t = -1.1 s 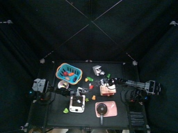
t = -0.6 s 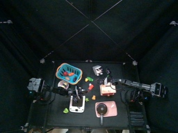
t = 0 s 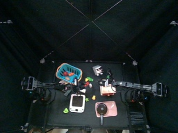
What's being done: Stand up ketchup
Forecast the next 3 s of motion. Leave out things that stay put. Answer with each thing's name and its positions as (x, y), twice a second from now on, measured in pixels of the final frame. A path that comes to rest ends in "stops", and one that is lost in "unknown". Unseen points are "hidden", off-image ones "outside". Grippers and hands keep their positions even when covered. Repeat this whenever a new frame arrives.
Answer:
red toy tomato: (65, 74) (65, 74) (65, 74) (65, 74) (66, 74) (69, 74) (69, 74)
robot's left gripper: (84, 87) (85, 83) (87, 84) stops

